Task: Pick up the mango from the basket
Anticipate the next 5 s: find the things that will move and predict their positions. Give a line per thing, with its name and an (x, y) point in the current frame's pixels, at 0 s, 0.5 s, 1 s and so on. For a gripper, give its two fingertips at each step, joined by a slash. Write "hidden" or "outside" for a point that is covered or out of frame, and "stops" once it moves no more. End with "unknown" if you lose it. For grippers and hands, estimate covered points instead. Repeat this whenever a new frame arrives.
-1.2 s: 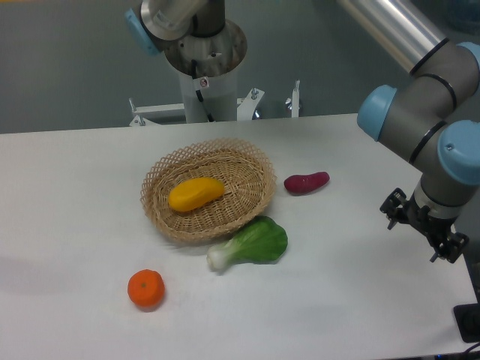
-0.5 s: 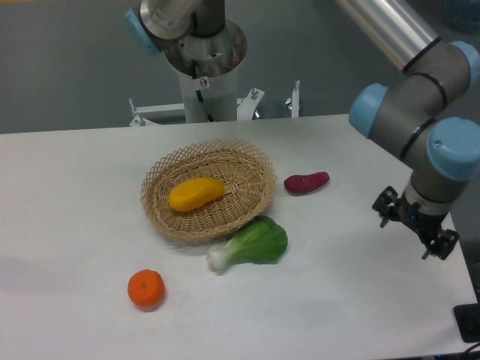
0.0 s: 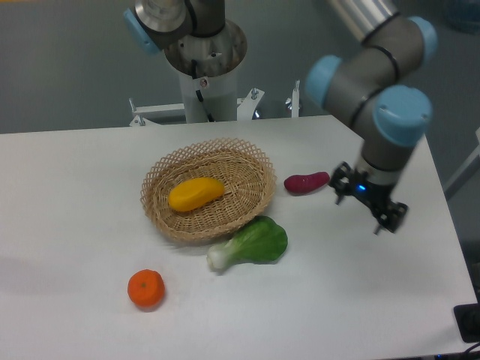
yellow mango: (196, 193) (196, 193) (196, 193) (196, 193) (196, 193) (196, 193) (202, 196) (231, 201) (293, 219) (354, 237) (378, 244)
gripper: (379, 232)/(343, 204) (306, 204)/(274, 178) (236, 206)/(211, 177) (207, 206)/(186, 175) (196, 211)/(175, 182) (186, 213)/(167, 188) (186, 213)/(175, 199) (211, 215)/(198, 202) (288, 243)/(270, 230) (354, 257)/(333, 246) (376, 263)/(355, 251)

